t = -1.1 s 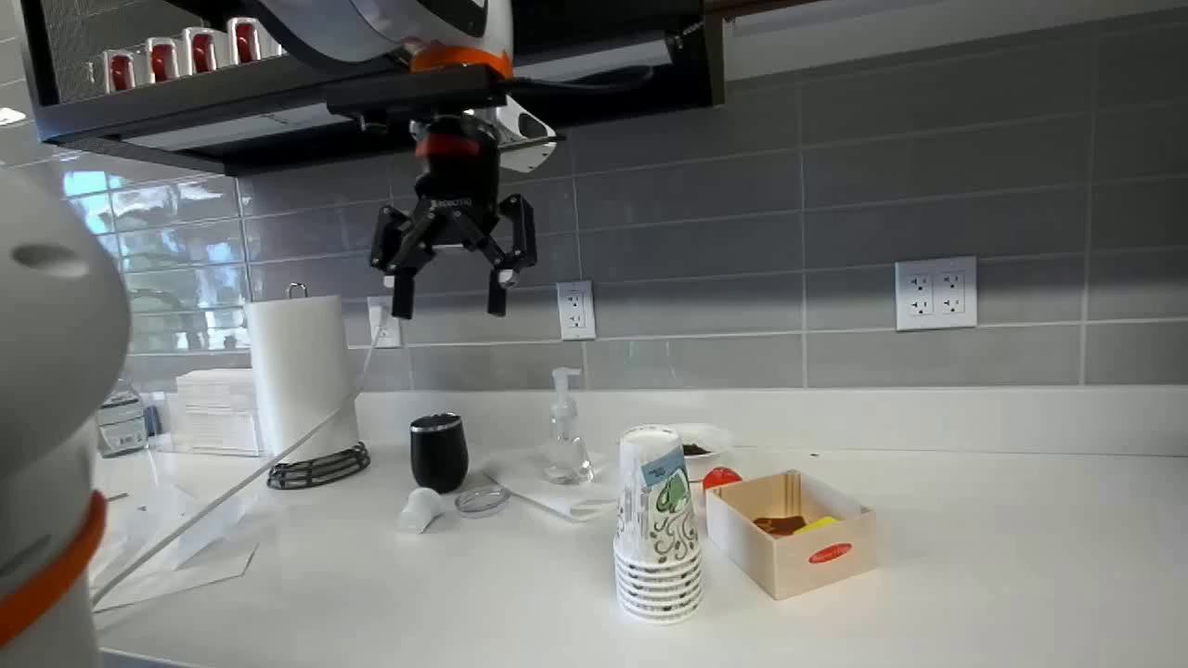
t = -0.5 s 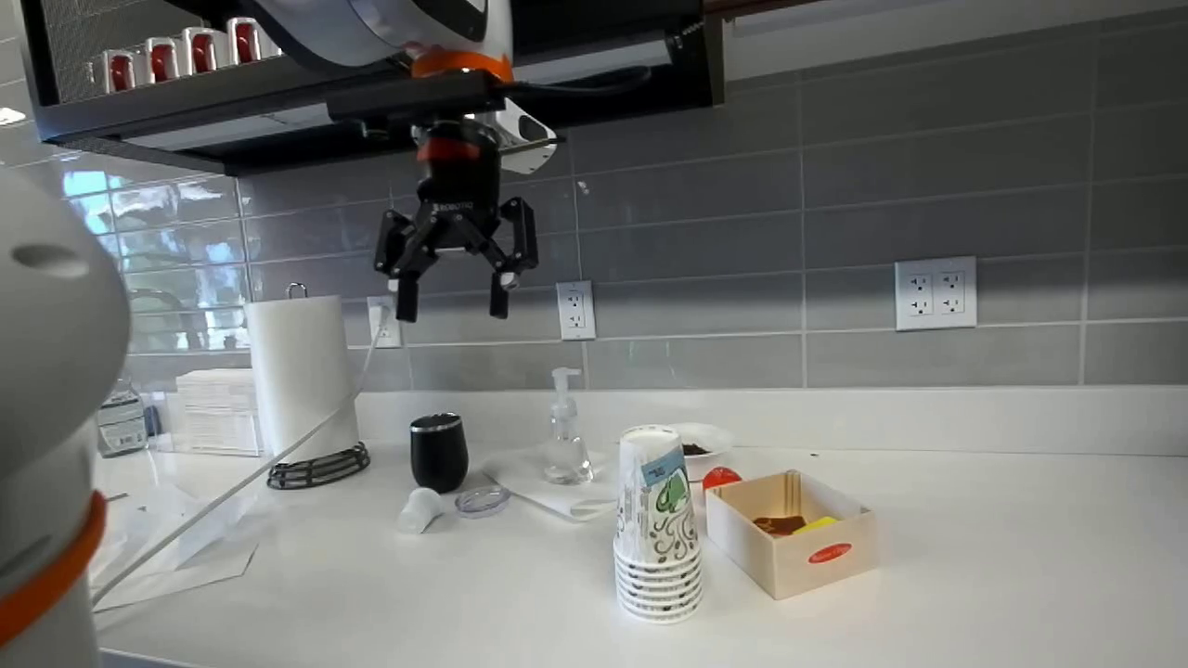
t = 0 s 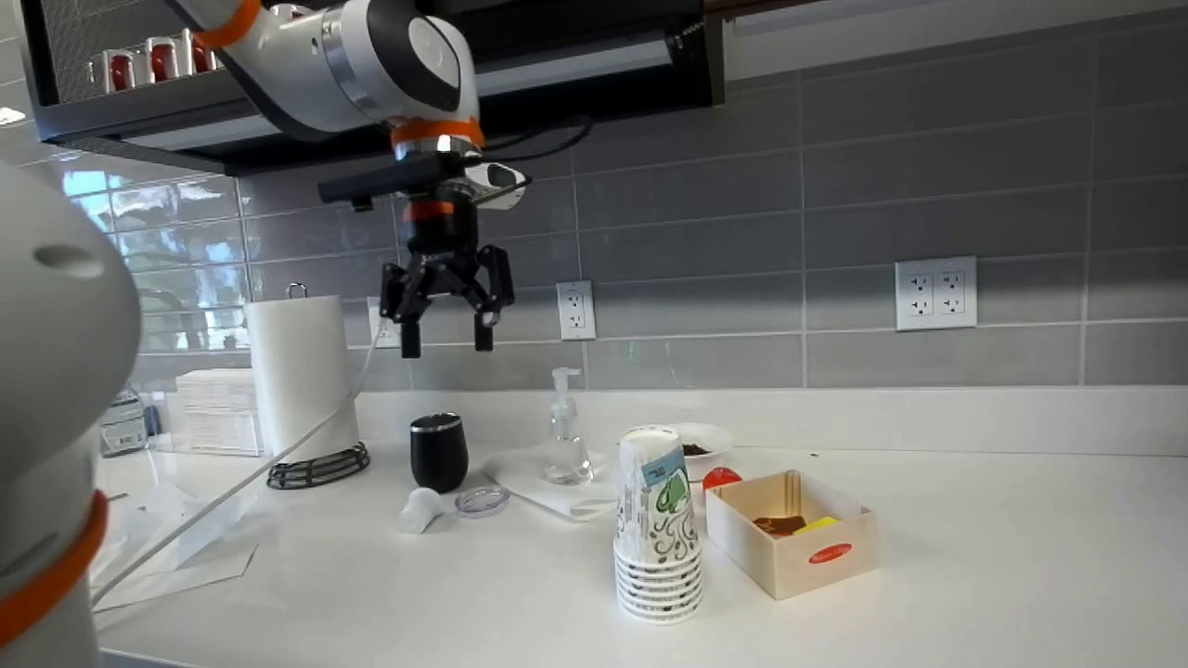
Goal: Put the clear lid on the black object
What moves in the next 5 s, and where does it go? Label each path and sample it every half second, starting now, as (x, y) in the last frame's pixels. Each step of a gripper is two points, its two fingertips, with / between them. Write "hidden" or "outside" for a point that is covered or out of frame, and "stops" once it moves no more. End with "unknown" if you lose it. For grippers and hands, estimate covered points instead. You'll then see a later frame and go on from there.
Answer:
clear round lid: (481, 499) (481, 499) (481, 499) (481, 499) (481, 499) (481, 499) (481, 499) (481, 499) (482, 498) (484, 477) (479, 441)
gripper: (487, 350)/(417, 358) (468, 402)/(418, 403) (476, 444)/(434, 435) (475, 485)/(435, 473) (483, 500)/(444, 486) (494, 501)/(456, 487) (501, 507)/(463, 494) (503, 510)/(465, 499) (502, 509)/(467, 499) (514, 482)/(478, 474) (502, 445)/(466, 438)

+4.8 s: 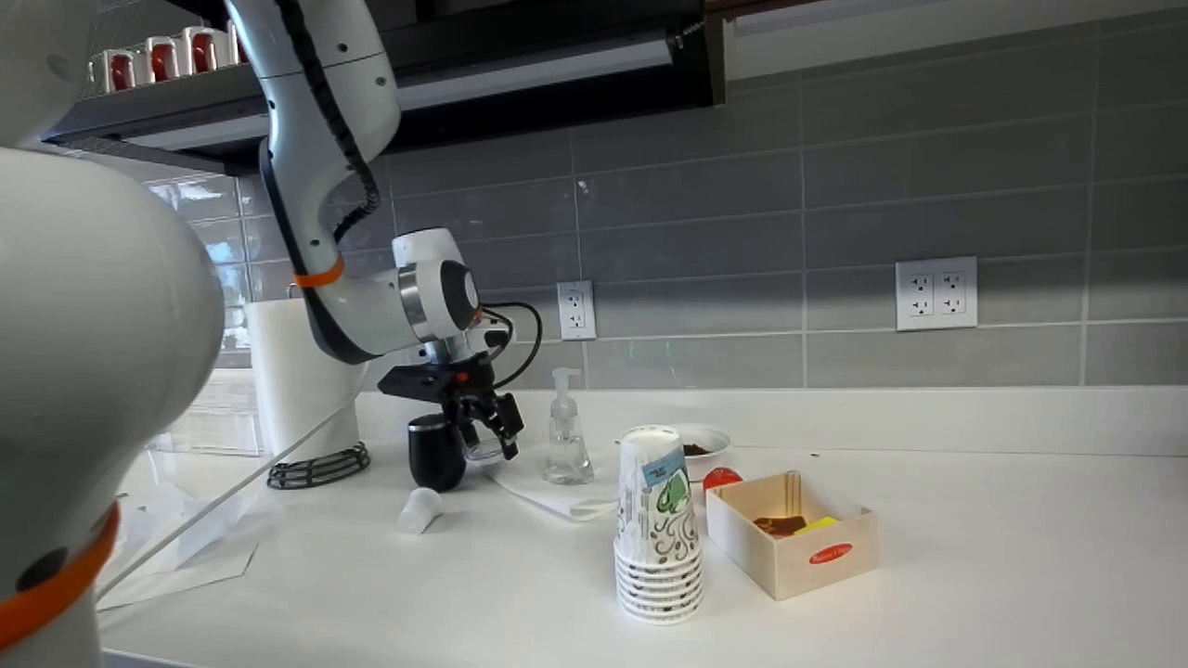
clear round lid: (486, 453) (469, 424) (455, 403) (454, 403) (446, 407) (440, 410) stops
gripper: (510, 457)/(474, 450) (491, 430)/(455, 425) (479, 407)/(442, 404) (480, 407)/(442, 404) (470, 417)/(431, 415) (464, 416)/(424, 415) stops

